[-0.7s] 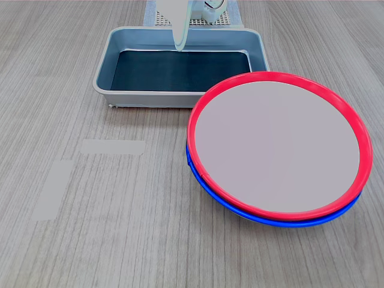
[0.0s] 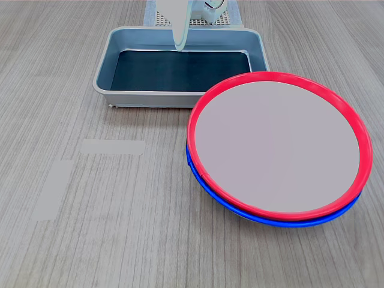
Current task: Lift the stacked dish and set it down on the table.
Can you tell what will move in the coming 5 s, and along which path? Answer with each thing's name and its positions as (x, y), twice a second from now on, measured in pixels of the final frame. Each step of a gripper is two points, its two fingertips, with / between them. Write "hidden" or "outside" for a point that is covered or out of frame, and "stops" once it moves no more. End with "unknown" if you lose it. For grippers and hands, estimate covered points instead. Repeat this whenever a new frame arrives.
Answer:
red-rimmed white dish: (280, 146) (280, 146) (280, 146) (280, 146) (280, 144) (285, 133) (270, 125) (178, 134) (102, 143) (95, 158) (90, 162)
white robot gripper: (179, 46)/(180, 50) (185, 43)/(186, 47) (198, 44)/(196, 48) (235, 68)/(225, 67) (264, 87)/(248, 80) (262, 81)/(248, 74) (246, 78)/(235, 70) (173, 83)/(171, 76) (113, 92)/(118, 84) (105, 111)/(110, 102) (97, 121)/(104, 111)

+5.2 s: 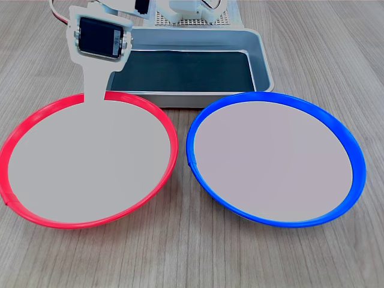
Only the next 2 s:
white robot gripper: (95, 122)/(102, 111) (115, 85)/(119, 73) (139, 70)/(143, 65) (164, 55)/(166, 56) (179, 46)/(180, 51)

